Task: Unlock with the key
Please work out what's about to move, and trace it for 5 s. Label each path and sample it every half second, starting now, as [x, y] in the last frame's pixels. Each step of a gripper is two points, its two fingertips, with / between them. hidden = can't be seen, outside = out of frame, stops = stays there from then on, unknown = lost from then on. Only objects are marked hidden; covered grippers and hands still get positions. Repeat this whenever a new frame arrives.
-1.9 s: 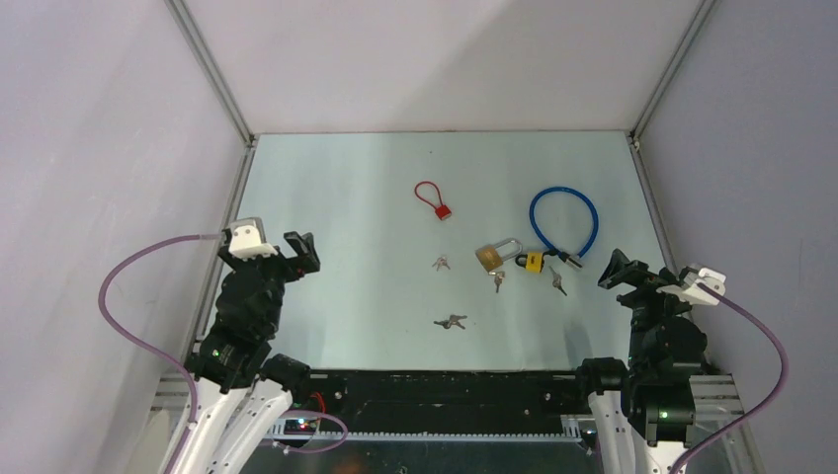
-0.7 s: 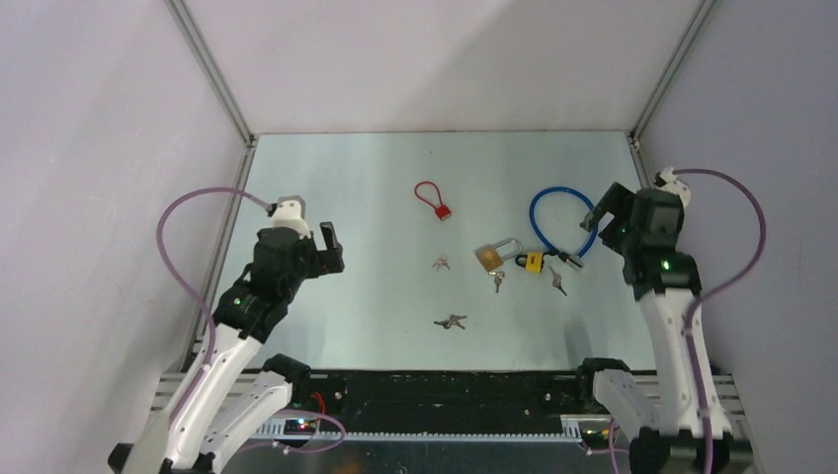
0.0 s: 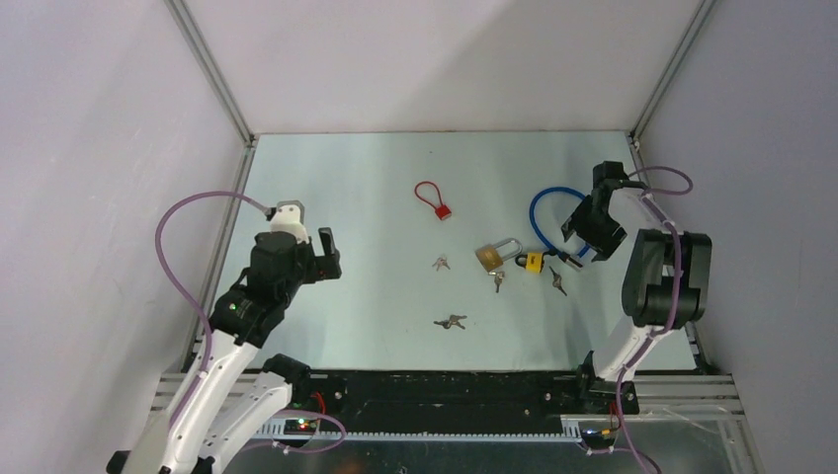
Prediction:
blue cable lock: [564, 227] [564, 227] [568, 219] [502, 211] [421, 234] [378, 255] stops
silver keys on a ring: [496, 279] [496, 279] [496, 279] [496, 279] [496, 279] [496, 279] [496, 279] [496, 279] [497, 279] [483, 280] [451, 273]
robot's left gripper: [295, 255]/[336, 252] [293, 255]/[334, 251] [293, 255]/[334, 252] [293, 255]/[334, 252] [287, 254]/[328, 250] [284, 255]/[326, 250] [285, 256]/[327, 251] [287, 256]/[328, 252] [288, 256]/[329, 252] [308, 256]/[346, 254] [357, 263]/[384, 258]
robot's right gripper: [569, 241]/[593, 259] [574, 250]/[584, 259] [584, 241]/[584, 241] [528, 225]/[528, 225] [422, 252]/[422, 252] [377, 272]/[398, 281] [463, 257]/[485, 260] [498, 266]/[516, 270] [495, 271]/[504, 273] [486, 278]/[486, 278] [449, 260]/[449, 260]

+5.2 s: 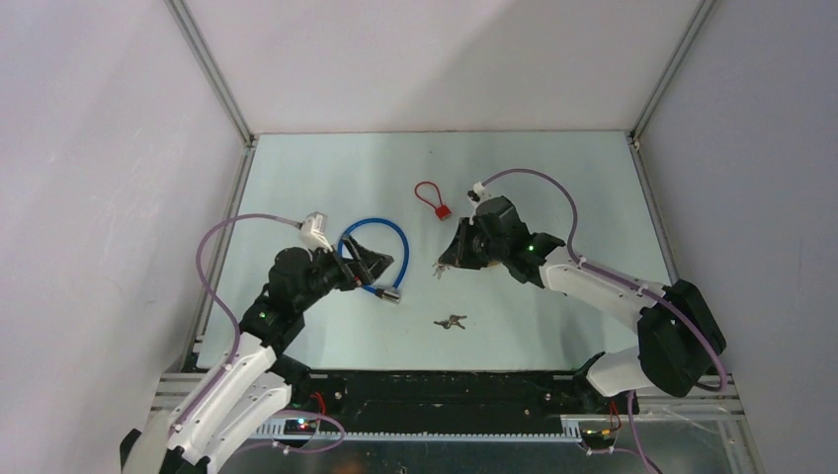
silver keys on a ring: [440, 270] [424, 263] [420, 254] [422, 253] [423, 254] [433, 260] [433, 277] [431, 297] [428, 293] [426, 210] [409, 183]
robot's left gripper: [366, 262]/[390, 257] [378, 256]/[399, 253] [391, 253]/[408, 261] [409, 254]/[424, 267] [422, 260]/[422, 260] [426, 262]/[426, 262] [431, 289]/[431, 289] [427, 300]/[427, 300] [421, 285]/[423, 289] [375, 158]/[395, 166] [383, 172]/[393, 166]
robot's right gripper: [442, 259]/[442, 259] [422, 255]/[422, 255] [421, 246]/[421, 246] [423, 245]/[423, 245] [426, 246]/[426, 246] [454, 242]/[472, 239] [439, 285]/[447, 264] [431, 298]/[432, 288] [432, 286]/[432, 286] [430, 207]/[430, 207] [416, 179]/[416, 179]

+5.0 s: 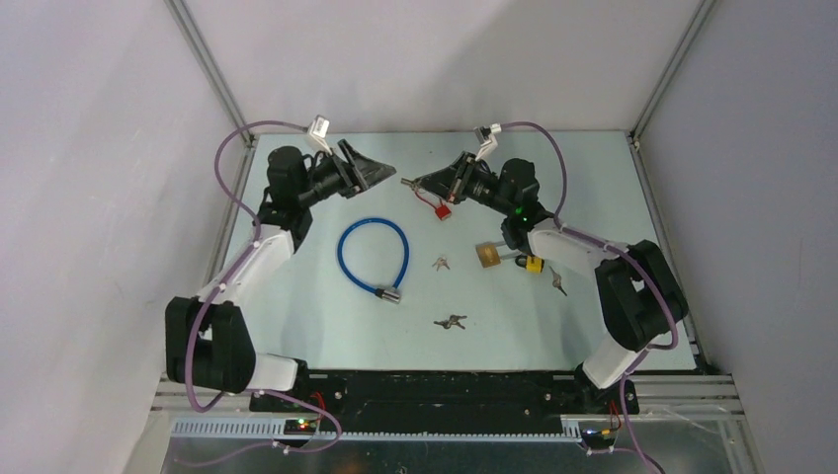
silver keys on a ring: [410, 183] [405, 176] [410, 174] [417, 170] [421, 172] [417, 176] [412, 177] [415, 182] [417, 198] [422, 208] [426, 215]
robot's left gripper: [382, 173]/[393, 168] [392, 160]/[398, 158] [402, 163]/[406, 162] [407, 162]/[408, 161] [411, 166]/[413, 166] [406, 168]/[408, 166] [404, 166]/[405, 164] [412, 168]/[412, 168] [413, 189]/[413, 189] [423, 203]/[423, 203] [423, 205]/[423, 205]
robot's right gripper: [417, 180]/[417, 180] [411, 171]/[411, 171] [417, 171]/[417, 171] [426, 167]/[426, 167] [428, 170]/[428, 170] [422, 172]/[422, 172] [419, 174]/[419, 174] [420, 174]/[421, 175] [436, 186]/[442, 182] [426, 218]/[435, 207] [425, 219]/[434, 208]

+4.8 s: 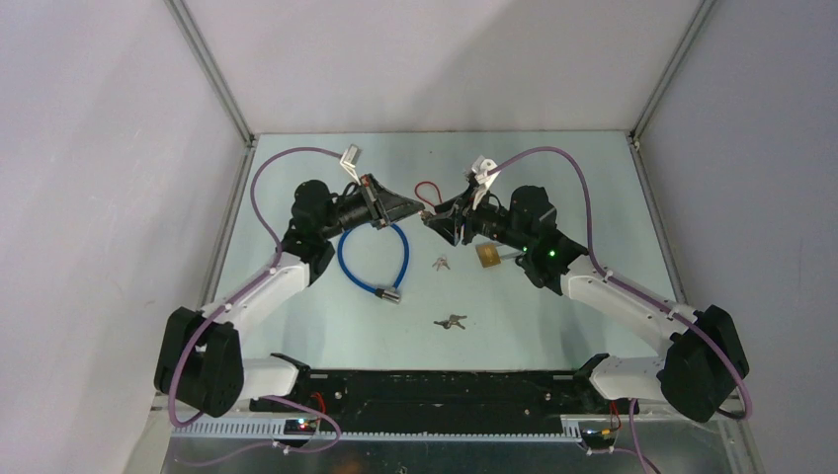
silver keys on a ring: [426, 215] [426, 216] [426, 218] [426, 219] [427, 218] [431, 222] [427, 214] [428, 207] [429, 206] [435, 212] [441, 232]
robot's left gripper: [423, 205]/[423, 205] [424, 205]/[424, 205] [424, 207]/[424, 207] [411, 207]/[418, 205] [421, 203]/[426, 202] [427, 205]/[427, 205] [423, 194]/[423, 194] [422, 188]/[422, 188] [425, 187]/[425, 187] [414, 190]/[422, 191] [363, 245]/[385, 230]
robot's right gripper: [425, 220]/[434, 209] [425, 218]/[432, 209] [427, 216]/[428, 214] [431, 217]/[432, 215] [428, 219]/[429, 217] [428, 217]/[430, 215] [434, 203]/[443, 194] [436, 194]/[438, 189] [429, 196]/[430, 194] [432, 197]/[432, 197] [442, 229]/[442, 229]

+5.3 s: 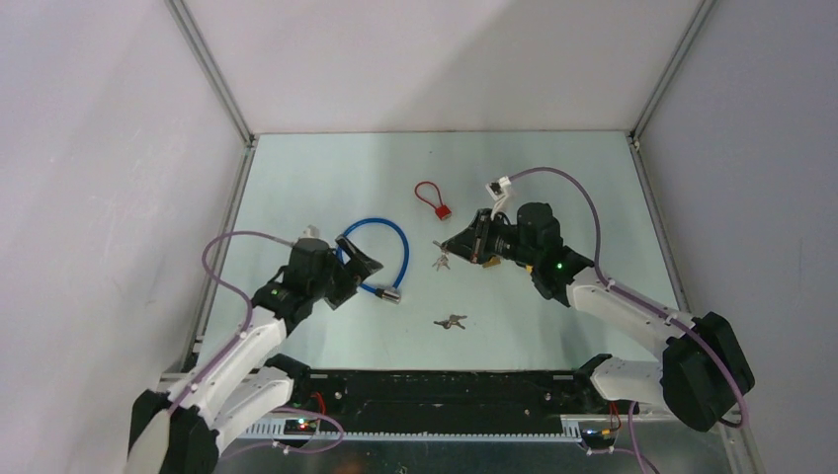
blue cable lock: [373, 259] [373, 259] [374, 259] [379, 258] [391, 256] [398, 243] stops
silver keys on a ring: [441, 249] [444, 258] [446, 262] [445, 266] [437, 275] stops
robot's left gripper: [355, 288]/[378, 265] [351, 298]/[378, 274] [360, 294]/[376, 280] [370, 290]/[372, 288] [384, 283]/[385, 282] [388, 266]/[388, 264] stops
robot's right gripper: [443, 245]/[443, 245] [446, 254]/[446, 254] [449, 259]/[449, 259] [447, 261]/[447, 261] [438, 275]/[438, 275] [432, 277]/[432, 277] [431, 278]/[431, 278] [430, 275]/[430, 275] stops

